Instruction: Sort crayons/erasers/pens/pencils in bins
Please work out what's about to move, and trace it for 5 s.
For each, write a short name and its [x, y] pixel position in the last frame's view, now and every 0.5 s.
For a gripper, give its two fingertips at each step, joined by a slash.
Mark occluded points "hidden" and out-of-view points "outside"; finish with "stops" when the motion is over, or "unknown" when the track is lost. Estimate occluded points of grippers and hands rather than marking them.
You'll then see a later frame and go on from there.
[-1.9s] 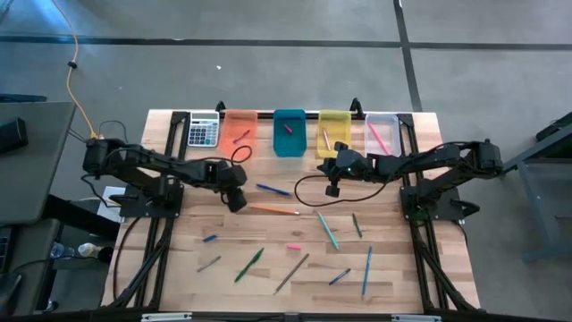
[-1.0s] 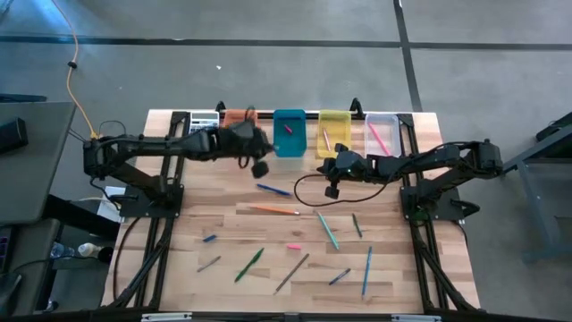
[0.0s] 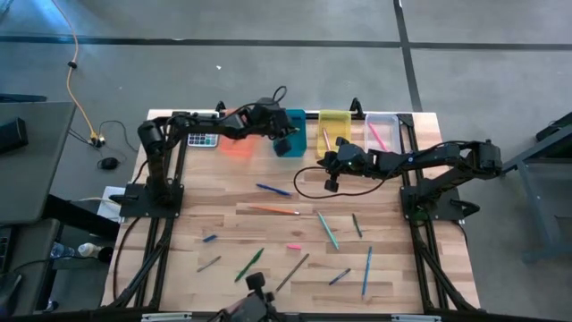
yellow eraser: [298, 130] [299, 132] [299, 132] [298, 130] [296, 125] [295, 129] [296, 132] [297, 135] [294, 136] [289, 137] [284, 138]
robot's left gripper: [295, 130]/[295, 130] [296, 132]/[296, 132] [296, 132]/[296, 132] [295, 131]/[296, 133] [294, 123]/[295, 127] [294, 129]/[294, 129] [293, 131]/[293, 132] [296, 134]/[296, 135] [299, 145]/[299, 146] [288, 155]/[288, 156] [284, 138]/[284, 138]

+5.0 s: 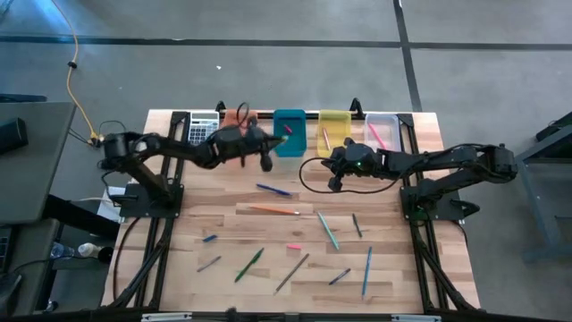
robot's left gripper: [284, 138]/[284, 138] [292, 128]/[292, 129] [291, 129]/[292, 131] [290, 124]/[292, 128] [288, 124]/[291, 132] [291, 127]/[292, 136] [292, 128]/[293, 137] [292, 129]/[293, 138] [285, 139]/[285, 140] [273, 167]/[273, 167] [266, 198]/[266, 198]
robot's right gripper: [321, 163]/[321, 163] [321, 163]/[321, 163] [323, 164]/[323, 164] [323, 164]/[323, 164] [323, 164]/[323, 164] [309, 147]/[309, 147] [295, 138]/[295, 138] [297, 135]/[297, 135] [303, 141]/[303, 141] [298, 153]/[298, 153] [313, 175]/[313, 175]

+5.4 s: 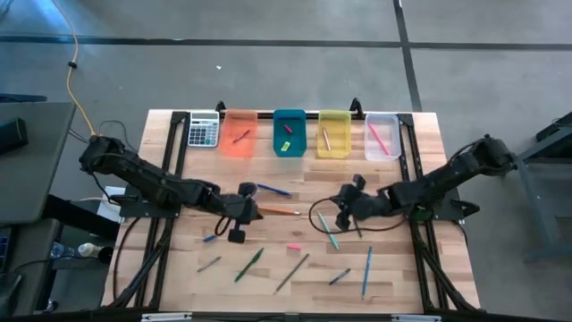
dark green crayon: [357, 224] hidden hidden hidden hidden hidden [292, 194] [289, 198] [290, 199] [290, 199] hidden
robot's left gripper: [262, 218]/[262, 218] [252, 235]/[252, 235] [263, 228]/[263, 228] [270, 208]/[270, 208] [273, 200]/[273, 201] [275, 182]/[275, 184] [280, 184]/[278, 190] [286, 188]/[283, 198] [296, 194]/[294, 202] [293, 196]/[293, 197] [289, 184]/[289, 184]
robot's right gripper: [330, 198]/[330, 198] [346, 208]/[346, 208] [359, 222]/[361, 220] [356, 232]/[361, 229] [353, 231]/[354, 231] [310, 208]/[310, 208] [293, 195]/[293, 195] [289, 202]/[289, 201] [289, 201]/[289, 201] [289, 201]/[289, 198] [290, 200]/[292, 186]

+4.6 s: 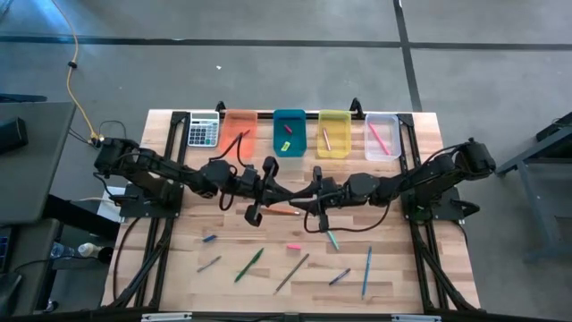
robot's left gripper: [293, 196]/[293, 197] [287, 177]/[287, 178] [252, 123]/[252, 123] [243, 121]/[244, 121] [244, 124]/[246, 126] [248, 124]/[251, 128] [256, 143]/[256, 143] [236, 160]/[236, 160] [229, 163]/[229, 164] stops
robot's right gripper: [289, 202]/[289, 197] [291, 201]/[293, 188] [301, 194]/[302, 189] [301, 193]/[301, 193] [304, 197]/[304, 197] [323, 202]/[323, 202] [329, 223]/[332, 218] [324, 230]/[329, 225] [327, 230]/[331, 226] [331, 213]/[332, 212] [338, 155]/[338, 155]

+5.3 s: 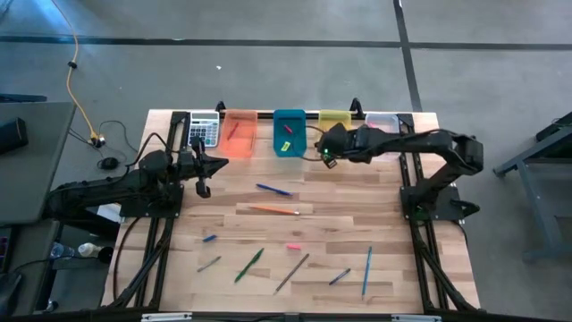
blue pencil: [366, 272] [366, 272] [366, 272] [366, 272] [366, 272] [366, 272] [366, 272] hidden [366, 272] [363, 271] [357, 260]
robot's right gripper: [342, 144]/[342, 143] [342, 127]/[342, 127] [336, 132]/[336, 132] [332, 133]/[336, 132] [322, 136]/[323, 135] [327, 185]/[327, 185] [348, 223]/[348, 223] [364, 269]/[369, 268] [364, 277]/[372, 275] [360, 276]/[367, 274] [367, 268]/[367, 268]

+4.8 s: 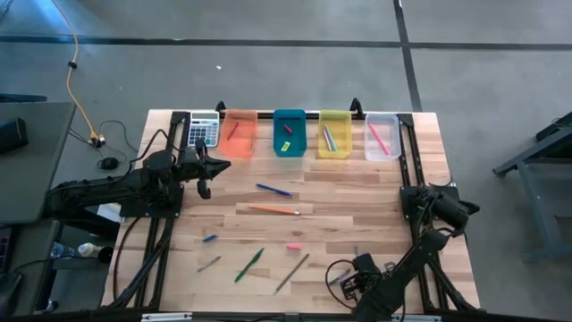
blue pencil: [359, 271] [355, 245] [350, 218] hidden hidden hidden [382, 137] [382, 139] hidden hidden hidden
robot's left gripper: [231, 164]/[231, 164] [231, 164]/[231, 164] [231, 164]/[231, 164] [231, 164]/[231, 164] [230, 162]/[230, 163] [229, 160]/[229, 160] [229, 160]/[229, 160] [229, 161]/[229, 161] [234, 176]/[234, 177] [244, 185]/[244, 186] [245, 188]/[245, 188]
robot's right gripper: [363, 273]/[365, 272] [365, 262]/[366, 262] [356, 232]/[357, 231] [367, 168]/[368, 168] [382, 140]/[383, 140] [380, 136]/[381, 135] [382, 139]/[383, 139] [379, 141]/[383, 140] [351, 141]/[351, 141] [328, 184]/[328, 184] [314, 232]/[314, 231]

